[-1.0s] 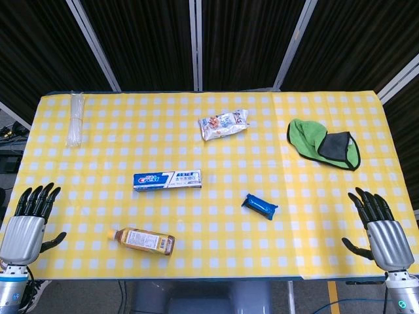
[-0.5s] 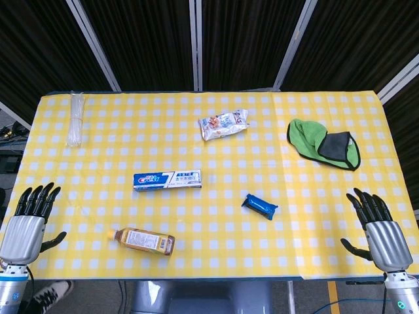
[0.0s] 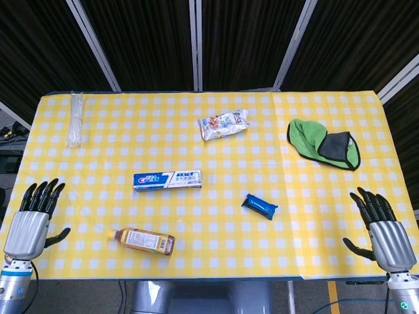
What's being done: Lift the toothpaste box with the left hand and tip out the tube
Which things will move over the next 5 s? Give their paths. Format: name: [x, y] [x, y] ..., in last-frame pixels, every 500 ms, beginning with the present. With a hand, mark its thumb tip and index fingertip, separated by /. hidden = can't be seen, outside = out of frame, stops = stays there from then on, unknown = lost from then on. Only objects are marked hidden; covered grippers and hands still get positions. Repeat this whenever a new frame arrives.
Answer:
blue and white toothpaste box: [168, 180] [168, 180] [168, 180] [168, 180] [167, 181] [166, 166] [148, 150] [132, 135] [134, 131] [145, 161] [156, 180]
blue and white toothpaste tube: hidden hidden hidden hidden hidden hidden hidden [185, 161] [188, 145] [181, 145] [181, 145]
left robot hand: [69, 229]/[64, 184] [89, 205]/[93, 162] [117, 196]/[126, 160] [140, 196]/[150, 166] [149, 192]/[156, 169] [147, 181]/[153, 157] [124, 159]/[134, 137] [126, 144]/[137, 131] [127, 140]/[136, 124] [121, 168]/[131, 146] [130, 197]/[142, 158]
right robot hand: [344, 239]/[351, 194] [343, 240]/[350, 194] [346, 238]/[355, 191] [350, 235]/[361, 188] [352, 234]/[363, 187] [351, 235]/[363, 188] [350, 236]/[362, 189] [350, 237]/[363, 190] [352, 236]/[364, 189] [350, 237]/[361, 190] [349, 237]/[360, 190]

